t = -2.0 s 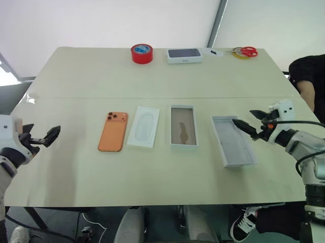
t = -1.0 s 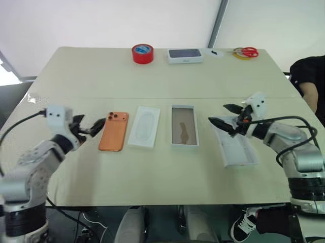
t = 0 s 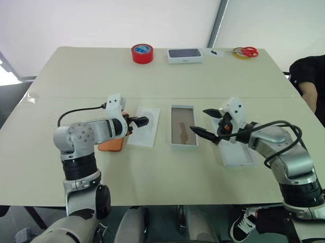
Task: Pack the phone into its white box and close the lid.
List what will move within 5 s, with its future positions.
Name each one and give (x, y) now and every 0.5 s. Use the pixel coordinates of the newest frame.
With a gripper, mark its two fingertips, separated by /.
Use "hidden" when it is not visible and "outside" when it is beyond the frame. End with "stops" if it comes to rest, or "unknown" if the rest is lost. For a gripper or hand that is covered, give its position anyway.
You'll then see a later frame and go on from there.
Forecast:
white insert tray: (144, 127) (147, 126) (142, 118) (137, 111) (138, 106) (157, 112) (166, 125) (166, 128) (163, 128) stops
white box base with brown interior: (184, 127) (184, 127) (184, 127) (177, 128) (167, 130) (167, 130) (167, 130) (166, 130) (164, 130) stops
left gripper: (149, 119)/(133, 127) (141, 126)/(139, 129) (135, 116)/(134, 118) (128, 110)/(127, 113) (129, 105)/(127, 108) (148, 111)/(146, 114) (158, 122)/(157, 127) (155, 121)/(151, 125) (133, 116)/(117, 116) (125, 134)/(107, 125) (130, 154)/(115, 138)
right gripper: (190, 127)/(203, 111) (185, 155)/(191, 134) (178, 154)/(180, 142) (173, 150)/(174, 146) (169, 148)/(171, 140) (183, 137)/(185, 122) (193, 135)/(197, 121) (190, 134)/(195, 120) (180, 128)/(185, 117) (168, 119)/(170, 116) (156, 119)/(157, 117)

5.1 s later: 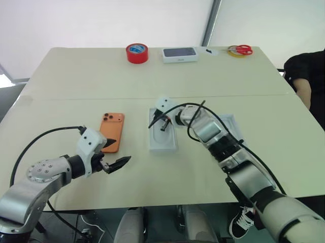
orange phone: (110, 133) (110, 133) (110, 133) (110, 133) (120, 132) (124, 131) (123, 130) (125, 127) (136, 126) (150, 125) (163, 124)
left gripper: (131, 156)/(116, 140) (131, 155)/(117, 139) (108, 135)/(88, 132) (112, 128)/(97, 131) (126, 129)/(113, 133) (128, 127)/(117, 132) (126, 124)/(120, 128) (123, 125)/(120, 128) (133, 124)/(131, 127) (147, 123)/(145, 126) (160, 121)/(157, 125)
right gripper: (154, 119)/(155, 117) (154, 119)/(155, 116) (143, 126)/(144, 123) (123, 135)/(124, 132) (126, 134)/(126, 131) (129, 134)/(129, 131) (128, 136)/(129, 133) (136, 127)/(137, 125) (161, 124)/(162, 122) (185, 125)/(186, 123) (206, 126)/(207, 125)

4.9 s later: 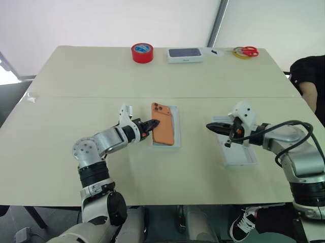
orange phone: (162, 124) (166, 124) (165, 125) (172, 131) (183, 139) (195, 147) (205, 154) stops
white box base with brown interior: (166, 127) (166, 127) (166, 127) (173, 132) (184, 140) (195, 149) (205, 155) stops
white box lid with orange phone picture: (233, 141) (233, 141) (233, 141) (233, 141) (234, 141) (234, 142) (238, 141) (239, 141) (239, 141) (240, 140) (232, 139)
left gripper: (159, 121)/(157, 125) (164, 120)/(157, 126) (154, 107)/(150, 110) (150, 118)/(148, 120) (165, 131)/(163, 133) (179, 145)/(178, 146) (189, 153)/(187, 155) (190, 153)/(188, 155) (174, 148)/(172, 150) (171, 153)/(170, 154) (173, 155)/(171, 156)
right gripper: (206, 126)/(207, 125) (205, 128)/(206, 127) (199, 125)/(201, 124) (199, 128)/(201, 126) (204, 138)/(205, 135) (208, 147)/(209, 144) (215, 151)/(216, 148) (221, 151)/(222, 148) (224, 148)/(234, 135) (223, 146)/(229, 139) (219, 145)/(217, 141)

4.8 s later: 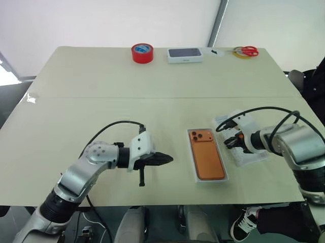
white box lid with orange phone picture: (240, 139) (219, 140) (197, 140) (185, 140) (190, 144) (195, 148) (197, 149) (207, 152) (209, 153) stops
left gripper: (173, 158)/(172, 160) (173, 149)/(171, 151) (172, 139)/(171, 141) (178, 132)/(176, 134) (175, 133)/(174, 135) (173, 135)/(172, 137) (181, 145)/(179, 146) (188, 150)/(187, 152) (190, 151)/(189, 152) (191, 150)/(190, 151) (193, 143)/(192, 145)
right gripper: (226, 147)/(224, 142) (208, 143)/(207, 140) (189, 139)/(189, 137) (182, 132)/(183, 131) (197, 136)/(198, 134) (212, 139)/(213, 137) (213, 144)/(214, 142) (219, 146)/(220, 144) (222, 151)/(223, 149) (224, 154)/(225, 152) (224, 157)/(225, 155)

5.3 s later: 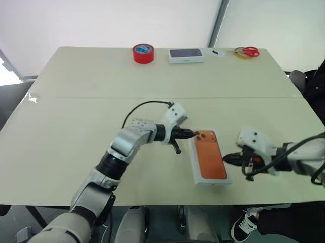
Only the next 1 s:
left gripper: (196, 134)/(194, 135) (163, 126)/(161, 128) (128, 113)/(127, 115)
right gripper: (222, 159)/(224, 157) (224, 139)/(225, 138) (229, 113)/(230, 111)

